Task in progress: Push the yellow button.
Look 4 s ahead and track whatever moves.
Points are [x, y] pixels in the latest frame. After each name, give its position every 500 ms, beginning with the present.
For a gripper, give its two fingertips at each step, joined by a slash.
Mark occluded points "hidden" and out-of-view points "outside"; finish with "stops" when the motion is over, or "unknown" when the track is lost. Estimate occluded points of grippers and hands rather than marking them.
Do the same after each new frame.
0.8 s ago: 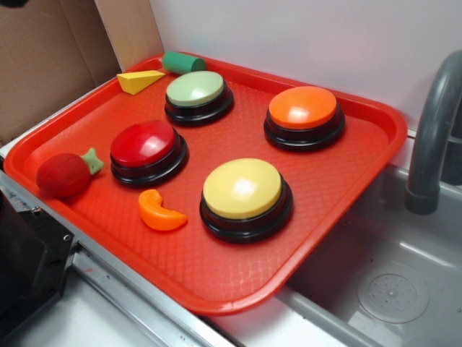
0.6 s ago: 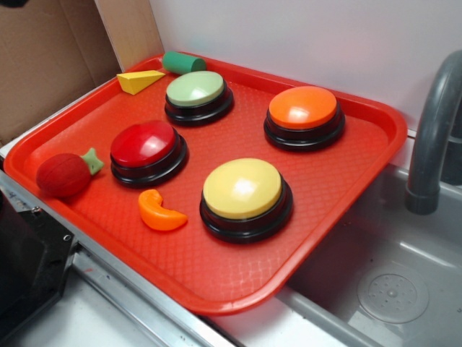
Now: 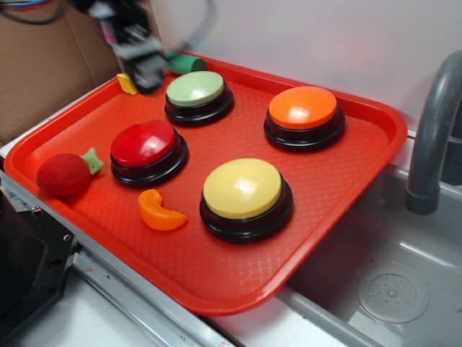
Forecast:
robot's right gripper: [132, 58]/[153, 89] [234, 115]/[240, 164] [249, 165]/[258, 211] [261, 162]/[270, 209] [227, 92]/[234, 139] [198, 70]/[207, 115] [186, 66]/[197, 108] [177, 60]/[190, 99] [167, 58]/[182, 95]

